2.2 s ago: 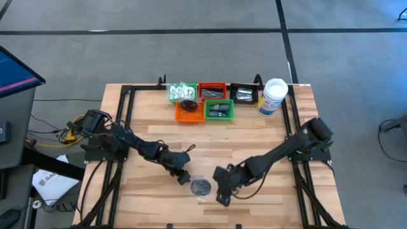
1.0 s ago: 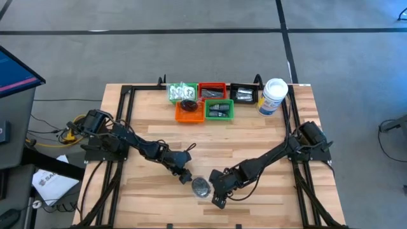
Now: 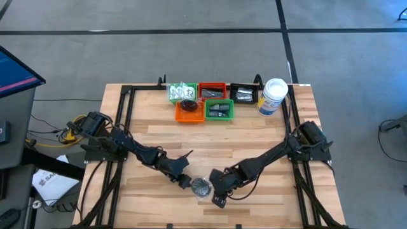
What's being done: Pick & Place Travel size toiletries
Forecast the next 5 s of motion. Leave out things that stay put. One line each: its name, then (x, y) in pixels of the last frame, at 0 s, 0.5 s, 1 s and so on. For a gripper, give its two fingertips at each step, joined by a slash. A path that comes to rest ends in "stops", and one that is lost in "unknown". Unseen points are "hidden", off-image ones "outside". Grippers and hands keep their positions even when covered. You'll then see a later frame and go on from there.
robot's left gripper: (186, 184)/(191, 187) (188, 185)/(192, 188) (190, 185)/(194, 187) (189, 185)/(193, 188) (189, 184)/(193, 187) (192, 183)/(196, 186) (195, 180)/(198, 183) (196, 184)/(198, 187) (196, 185)/(198, 188) (197, 183)/(197, 183) (194, 181)/(194, 181)

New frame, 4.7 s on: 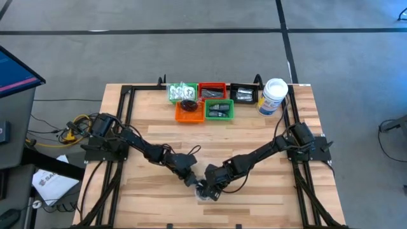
dark round item in clear plastic bag: (203, 190) (202, 190) (202, 190) (202, 190) (205, 193) (210, 196) (210, 197) (205, 180) (200, 153) (197, 122) (194, 104)
robot's left gripper: (196, 183)/(196, 183) (193, 182)/(193, 182) (191, 180)/(193, 182) (192, 181)/(196, 186) (194, 184)/(198, 188) (200, 192)/(202, 195) (200, 193)/(200, 193) (193, 184)/(193, 184) (194, 145)/(194, 145) (190, 113)/(190, 113) (188, 109)/(188, 109)
robot's right gripper: (212, 190)/(214, 187) (209, 187)/(210, 184) (210, 188)/(212, 184) (212, 188)/(214, 184) (212, 187)/(214, 184) (212, 186)/(214, 183) (211, 185)/(213, 182) (207, 170)/(209, 166) (206, 143)/(209, 139) (212, 118)/(214, 114) (213, 109)/(214, 105)

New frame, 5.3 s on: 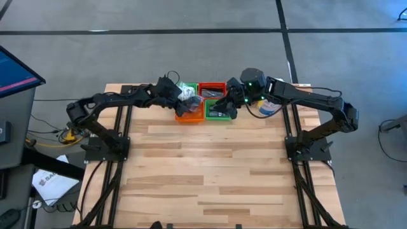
robot's left gripper: (186, 105)/(186, 105) (185, 107)/(185, 107) (183, 109)/(183, 109) (181, 107)/(184, 110) (181, 106)/(184, 109) (177, 96)/(177, 96) (177, 94)/(177, 94) (177, 94)/(177, 94) (178, 93)/(178, 93) stops
robot's right gripper: (214, 108)/(215, 104) (215, 104)/(216, 100) (215, 104)/(216, 100) (215, 104)/(216, 100) (215, 102)/(217, 98) (218, 102)/(219, 100) (222, 98)/(222, 98) (226, 107)/(226, 107) (241, 111)/(241, 111) (247, 121)/(247, 121) (255, 123)/(255, 123)

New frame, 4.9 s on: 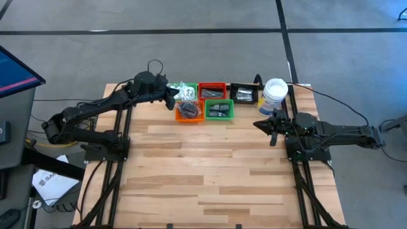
robot's left gripper: (179, 91)/(179, 91) (179, 91)/(179, 91) (179, 90)/(179, 90) (181, 91)/(181, 91) (190, 101)/(190, 101) (179, 113)/(179, 113) (162, 120)/(162, 120) (153, 124)/(153, 124) (150, 129)/(150, 129) (154, 136)/(154, 136) (160, 139)/(160, 139)

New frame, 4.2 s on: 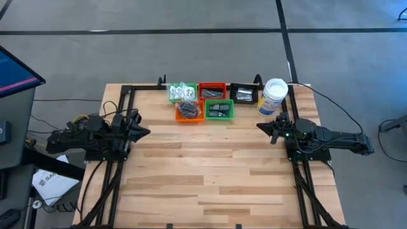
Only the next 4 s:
robot's left gripper: (150, 132)/(150, 132) (155, 136)/(155, 136) (161, 138)/(161, 138) stops

